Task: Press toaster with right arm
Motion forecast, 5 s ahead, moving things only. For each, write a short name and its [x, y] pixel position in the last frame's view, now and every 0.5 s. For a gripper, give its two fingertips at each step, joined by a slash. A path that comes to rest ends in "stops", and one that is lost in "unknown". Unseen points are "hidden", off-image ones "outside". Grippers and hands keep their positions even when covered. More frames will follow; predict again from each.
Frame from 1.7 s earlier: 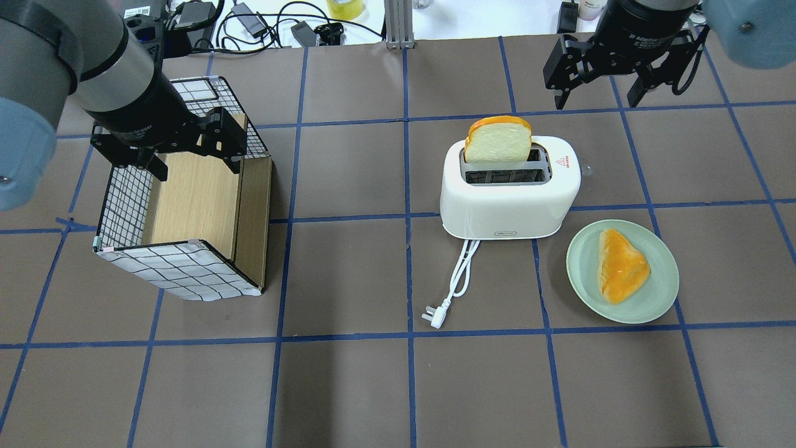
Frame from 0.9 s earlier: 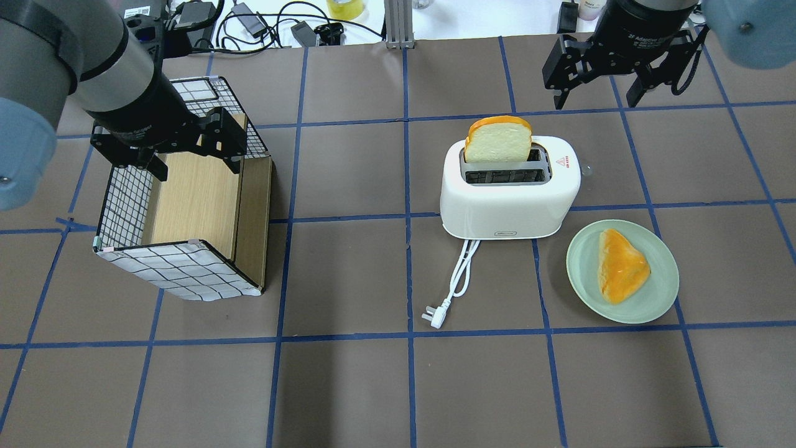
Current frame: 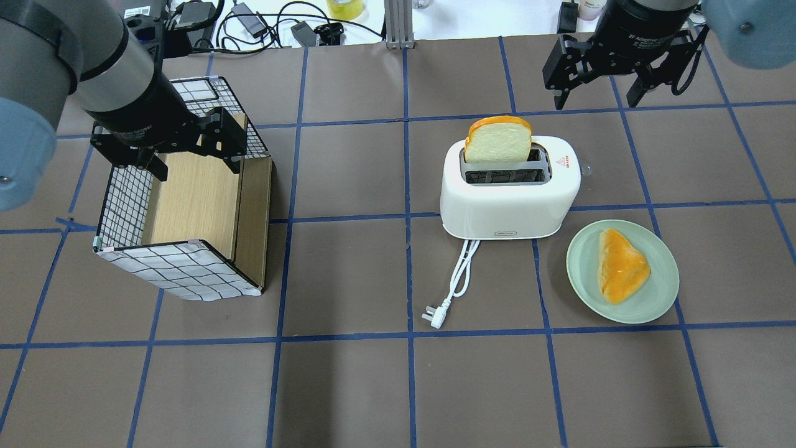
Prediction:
robot's right gripper: [560, 104]/[627, 102] [561, 104]/[629, 102] [593, 99]/[660, 94] [629, 100]/[684, 95] [643, 112]/[658, 112] [623, 132]/[623, 132] [608, 159]/[608, 159] [590, 161]/[590, 161] [587, 157]/[588, 157] stops

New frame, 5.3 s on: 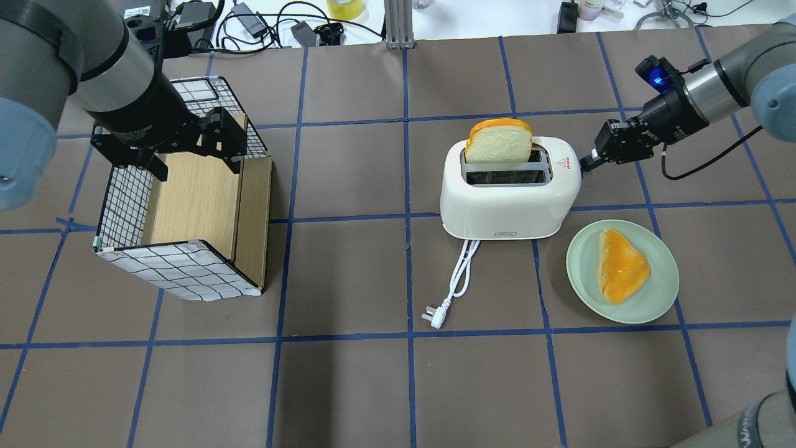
slice of bread: [499, 144] [500, 149] [501, 158] [504, 162] [504, 165] [500, 145] stops
robot's right gripper: [584, 164]/[584, 164] [580, 174]/[580, 174] [580, 177]/[580, 177] [581, 183]/[581, 184] [581, 186]/[582, 186] [606, 165]/[606, 165] [647, 144]/[648, 144] [686, 119]/[691, 121] [633, 103]/[678, 110] [573, 90]/[642, 98] [559, 93]/[628, 95]

